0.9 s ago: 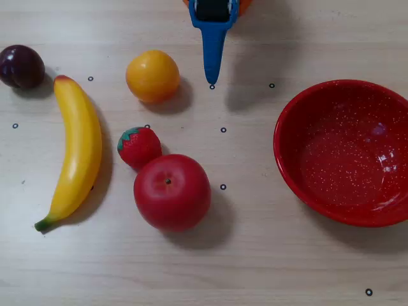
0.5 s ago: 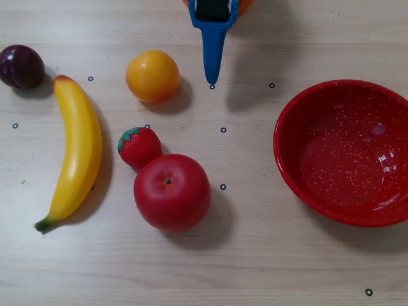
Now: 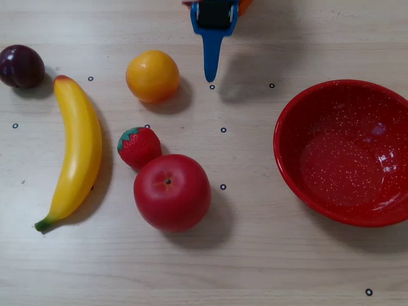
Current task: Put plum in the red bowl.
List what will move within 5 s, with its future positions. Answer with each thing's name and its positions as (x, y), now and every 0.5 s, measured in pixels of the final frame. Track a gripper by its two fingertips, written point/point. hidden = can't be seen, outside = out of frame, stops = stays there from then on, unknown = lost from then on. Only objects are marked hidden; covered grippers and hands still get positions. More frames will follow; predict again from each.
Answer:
dark purple plum: (21, 66) (21, 66) (21, 66) (21, 66) (21, 66) (21, 66) (21, 66) (21, 66) (20, 71) (19, 63) (18, 55)
blue robot gripper: (210, 82)/(210, 71) (170, 36)/(172, 29) (78, 47)/(86, 30) (0, 64)/(18, 25) (0, 83)/(20, 32) (0, 102)/(16, 48) (0, 105)/(20, 51) (0, 107)/(25, 52) (0, 115)/(26, 58) (1, 103)/(26, 51) (3, 92)/(25, 43)

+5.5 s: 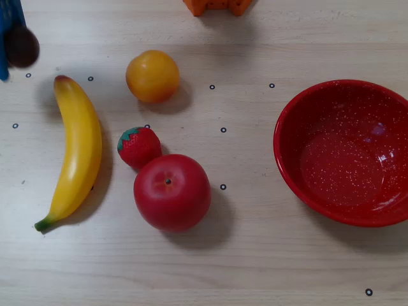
dark purple plum: (17, 47) (92, 27) (241, 33) (357, 76) (354, 136) (344, 177) (328, 179) (336, 185) (332, 183) stops
blue robot gripper: (4, 80)/(25, 36) (86, 65)/(98, 34) (250, 69)/(237, 40) (390, 110)/(332, 74) (391, 154)/(328, 127) (397, 149)/(324, 121) (376, 102)/(323, 81) (246, 40)/(243, 32) (210, 53)/(210, 45) (208, 83)/(209, 73) (209, 86)/(209, 75)

